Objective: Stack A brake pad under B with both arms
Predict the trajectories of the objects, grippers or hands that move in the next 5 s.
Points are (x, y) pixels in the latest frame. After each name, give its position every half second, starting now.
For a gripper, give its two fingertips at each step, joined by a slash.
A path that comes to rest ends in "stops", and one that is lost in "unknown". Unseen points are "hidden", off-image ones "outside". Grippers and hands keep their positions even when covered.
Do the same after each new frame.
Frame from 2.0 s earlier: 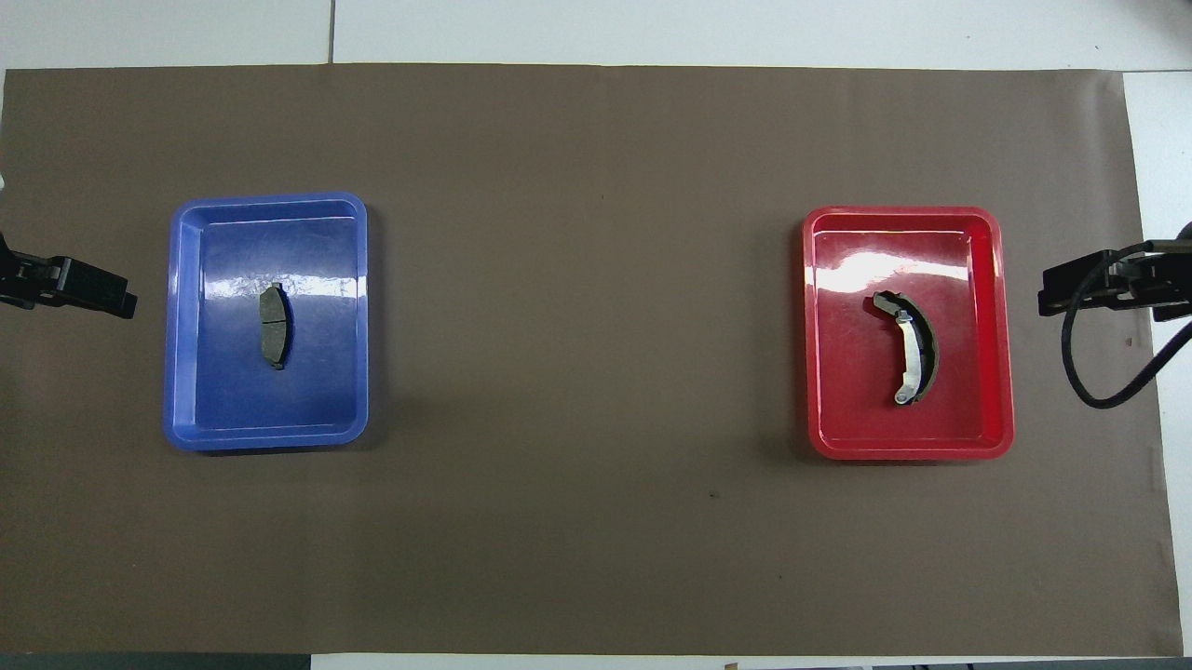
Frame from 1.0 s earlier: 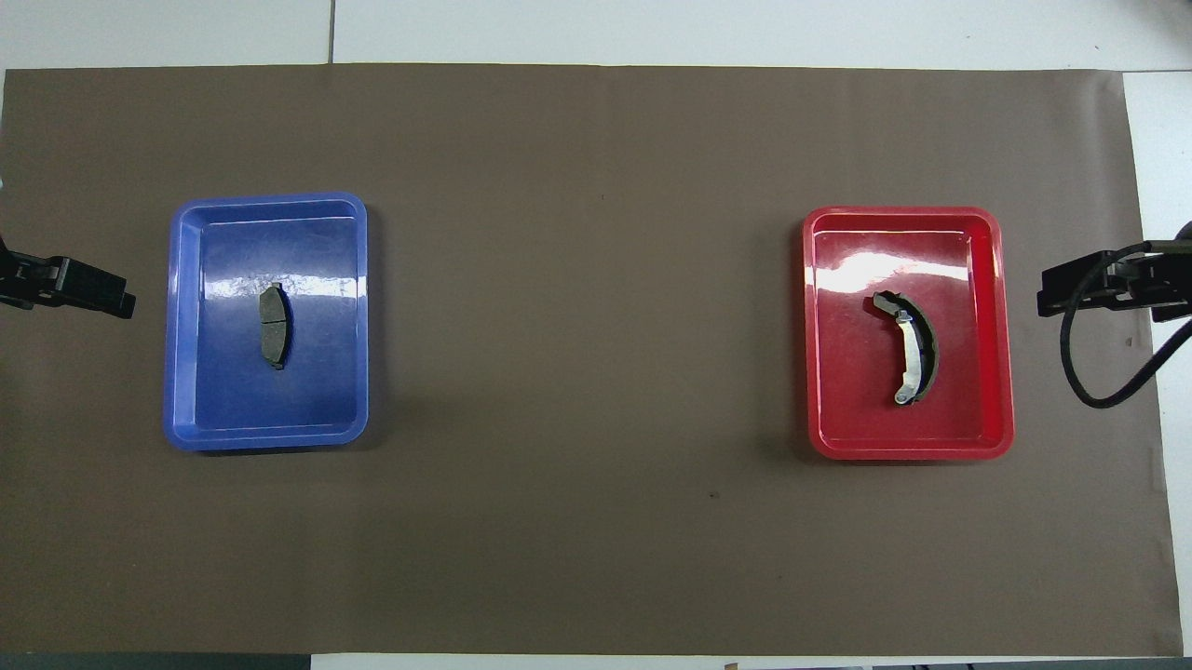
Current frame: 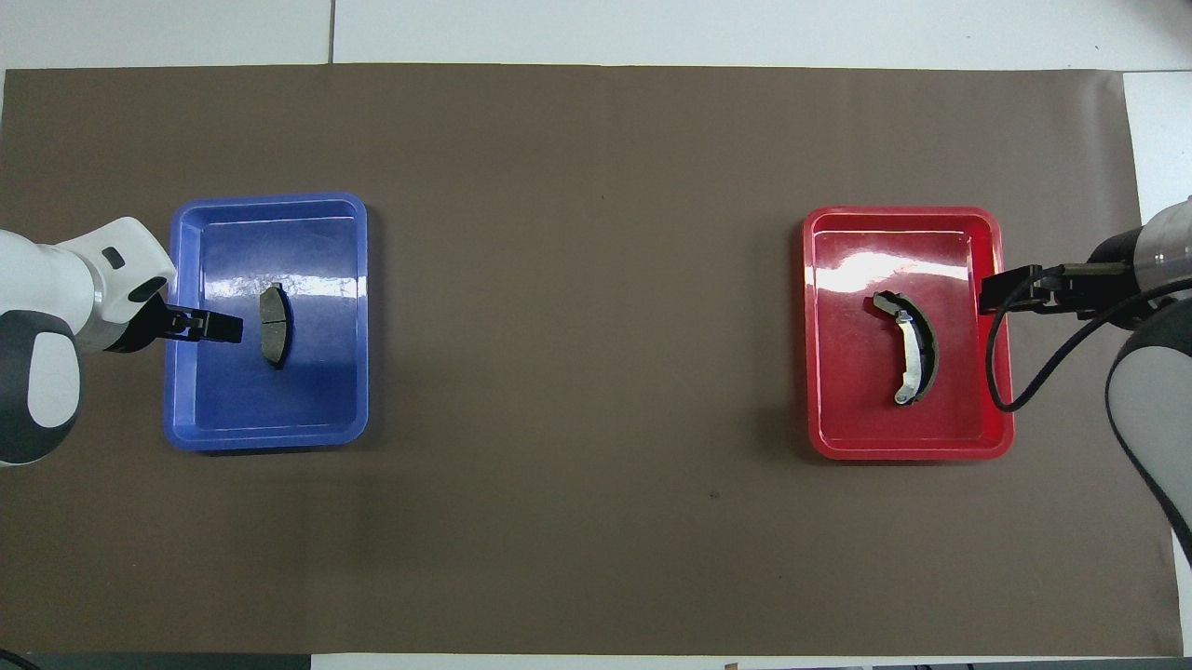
small dark brake pad: (274, 326) (274, 326) (274, 326) (259, 314) (336, 302) (478, 324) (570, 339) (570, 339) (570, 339) (570, 339) hidden
curved brake shoe: (909, 346) (909, 346) (909, 346) (909, 346) (909, 346) (918, 341) (907, 329) (816, 324) (698, 327) (609, 328) hidden
robot's left gripper: (228, 327)/(154, 321) (292, 324)/(227, 322) (288, 322)/(257, 321) (268, 313)/(240, 313) (355, 297)/(324, 297) (519, 324)/(491, 324) (590, 334)/(548, 332) (517, 296)/(447, 295) (322, 267)/(242, 265) (187, 279)/(97, 276) (115, 292)/(22, 287)
robot's right gripper: (1081, 306)/(988, 302) (982, 312)/(909, 318) (954, 322)/(888, 331) (945, 332)/(883, 340) (940, 334)/(891, 343) (930, 342)/(902, 348) (937, 318)/(907, 323) (851, 310)/(818, 314) (724, 326)/(691, 330) (633, 324)/(601, 326) (606, 335)/(576, 336)

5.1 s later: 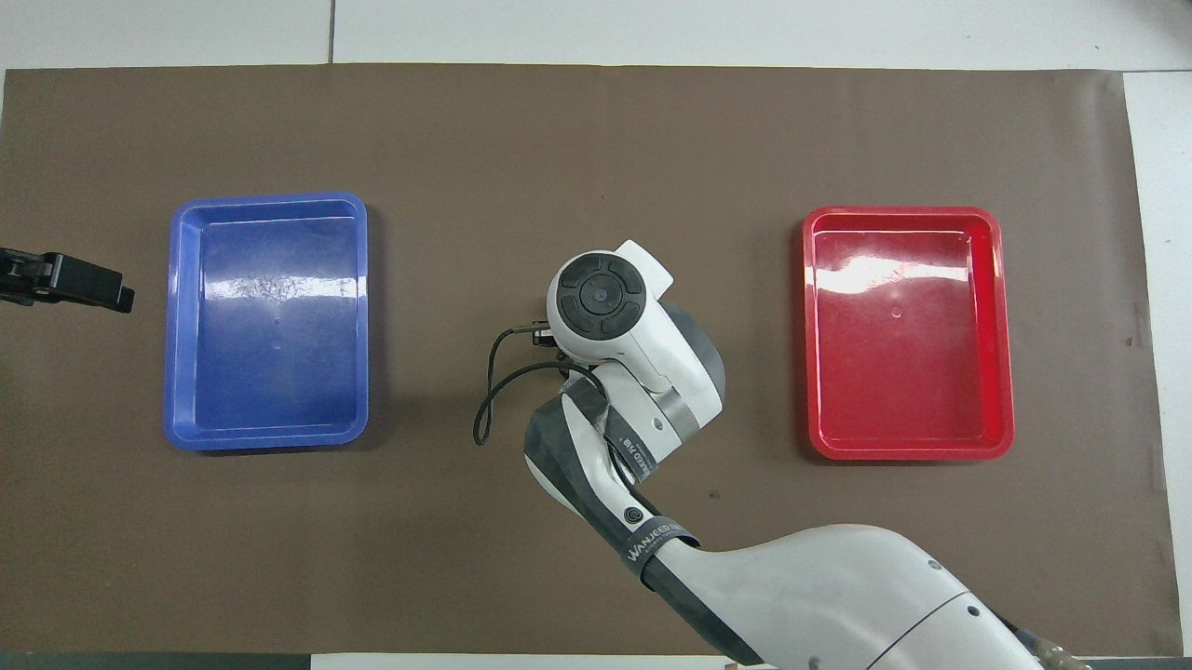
robot's right gripper: (606, 335)/(576, 337) (600, 335)/(571, 336) (601, 338)/(571, 340) (600, 337)/(570, 339) (599, 337)/(570, 338) (617, 339)/(559, 341) (655, 311)/(588, 308) (835, 255)/(757, 239) (1060, 284)/(968, 269) (1162, 298)/(1056, 283) (1153, 298)/(1048, 284)

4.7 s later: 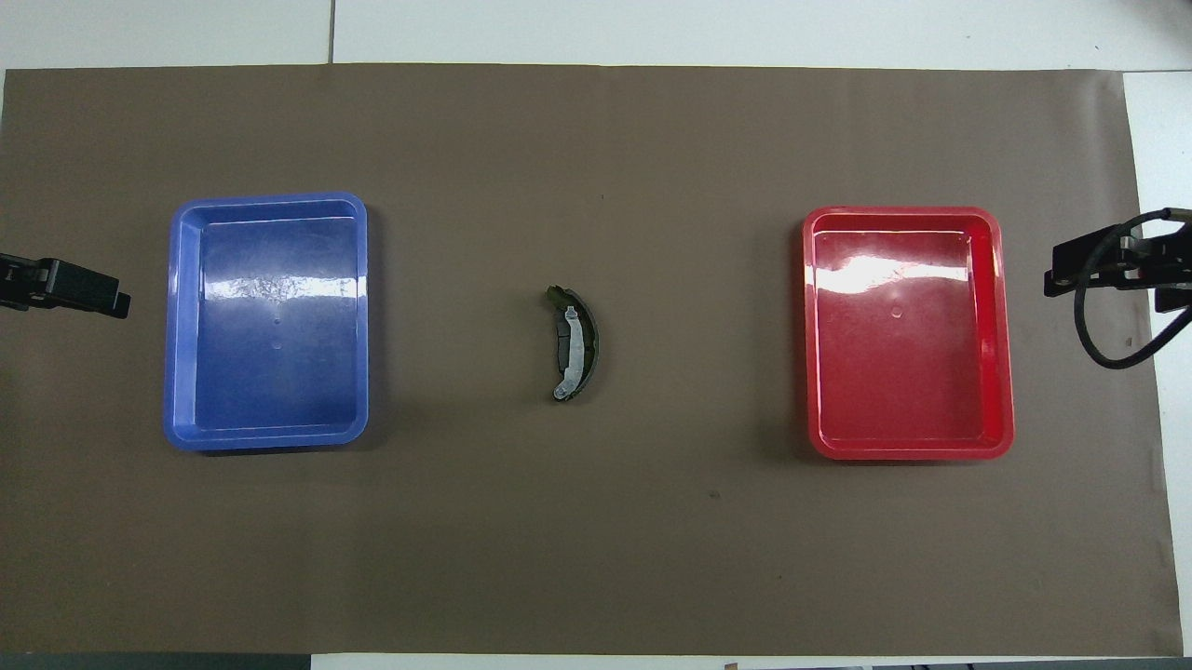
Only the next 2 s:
robot's right gripper: (1161, 297)/(1055, 283) (1151, 296)/(1045, 285) (1133, 290)/(1025, 287) stops

